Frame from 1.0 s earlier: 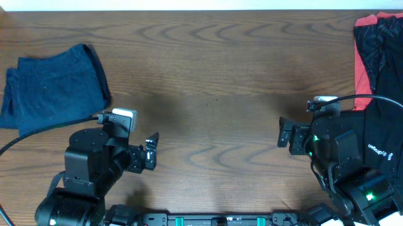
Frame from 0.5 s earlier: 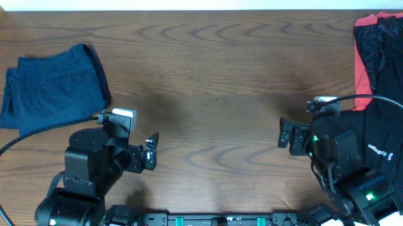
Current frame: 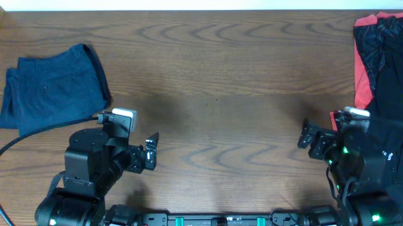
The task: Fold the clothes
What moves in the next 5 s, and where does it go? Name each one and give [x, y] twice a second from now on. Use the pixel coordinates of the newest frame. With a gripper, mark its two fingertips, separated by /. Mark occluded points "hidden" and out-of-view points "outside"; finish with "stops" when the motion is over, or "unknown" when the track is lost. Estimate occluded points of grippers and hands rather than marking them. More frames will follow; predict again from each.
robot's left gripper: [121, 127]/[157, 135] [121, 127]/[157, 135] [121, 127]/[157, 135] [121, 127]/[157, 135] [121, 127]/[157, 135] [106, 145]/[142, 147] [103, 123]/[139, 123] [107, 126]/[141, 127] stops
robot's right gripper: [305, 119]/[342, 126] [301, 119]/[335, 121] [293, 126]/[327, 125] stops

